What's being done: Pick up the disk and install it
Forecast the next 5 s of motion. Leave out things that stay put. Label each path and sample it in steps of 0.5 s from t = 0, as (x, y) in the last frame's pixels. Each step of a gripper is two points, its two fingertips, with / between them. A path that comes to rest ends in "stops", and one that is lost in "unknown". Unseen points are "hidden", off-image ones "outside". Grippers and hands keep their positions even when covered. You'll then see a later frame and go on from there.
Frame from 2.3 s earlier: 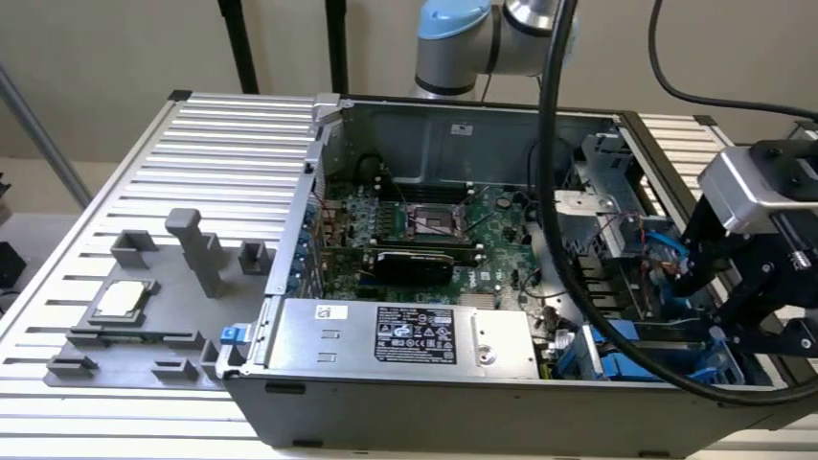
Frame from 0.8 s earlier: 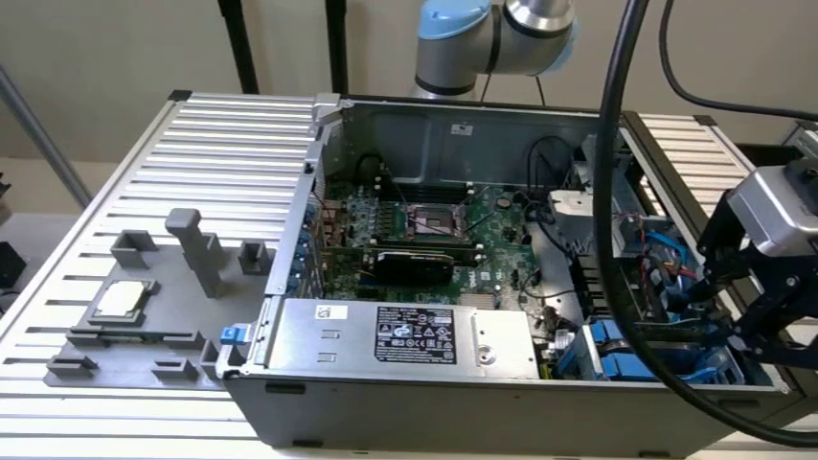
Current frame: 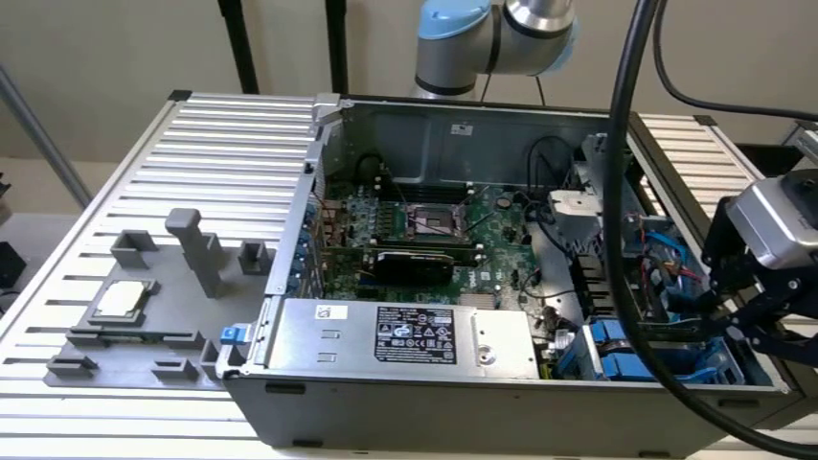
gripper: (683, 252)/(683, 252) (684, 252)/(684, 252) (684, 251)/(684, 251) (684, 250)/(684, 250) (682, 248)/(682, 248) (673, 247)/(673, 247) (662, 248)/(662, 248) (661, 249)/(661, 249) (662, 250)/(662, 250) (665, 255)/(665, 255) (666, 258)/(666, 258)

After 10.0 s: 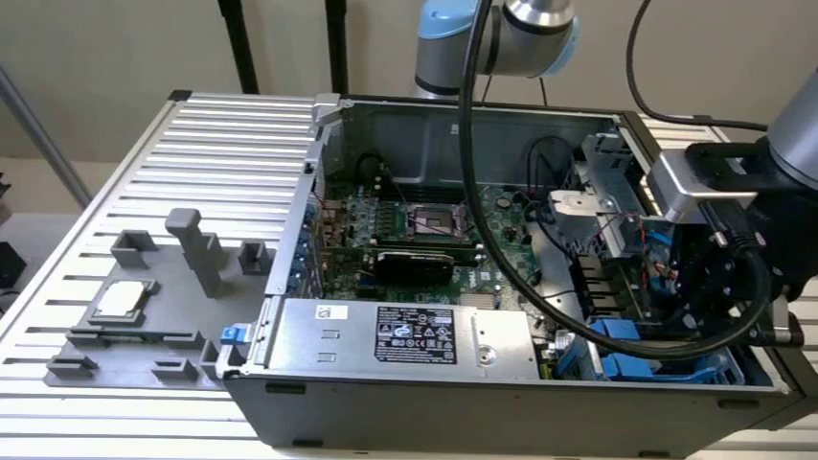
gripper: (660, 259)/(660, 259) (645, 221)/(689, 287) (653, 211)/(699, 278) (660, 200)/(710, 269) (661, 200)/(710, 268) (661, 200)/(710, 268) (661, 200)/(710, 268) (664, 196)/(714, 264) (665, 192)/(716, 261) (659, 193)/(709, 262) (651, 196)/(699, 263)

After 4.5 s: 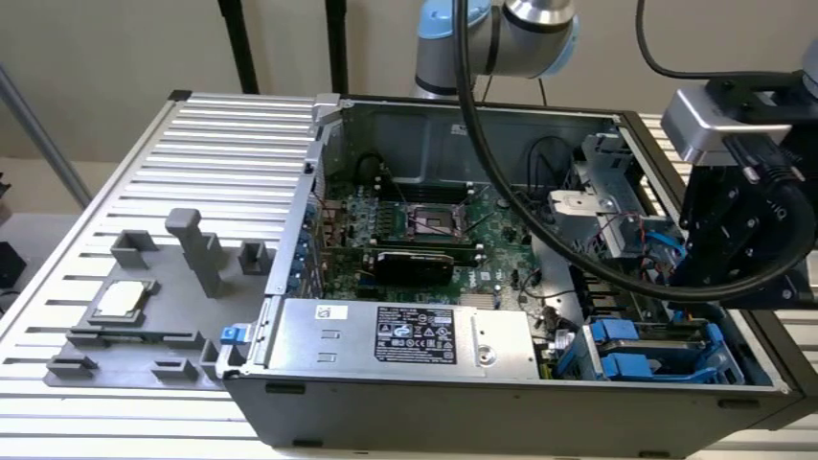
blue SATA cable: (671, 261) (666, 262) (665, 262) (664, 264) (662, 265) (660, 268) (658, 271) stops
gripper: (659, 193)/(709, 262) (651, 196)/(699, 263) (647, 198)/(695, 265) (661, 239)/(661, 239) (657, 240)/(657, 240) (650, 243)/(650, 243) (649, 247)/(649, 247) stops

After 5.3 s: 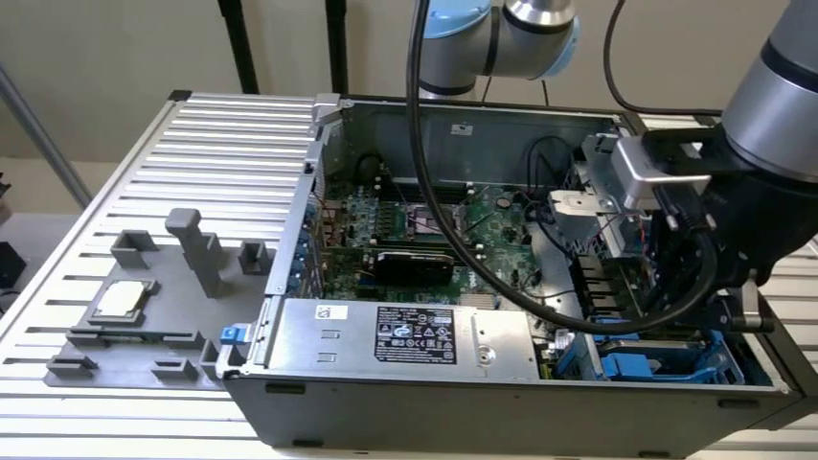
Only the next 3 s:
gripper: (648, 254)/(648, 254) (648, 255)/(648, 255) (649, 255)/(649, 255) (648, 257)/(648, 257) (646, 259)/(646, 259) (631, 221)/(675, 287) (636, 216)/(681, 283)

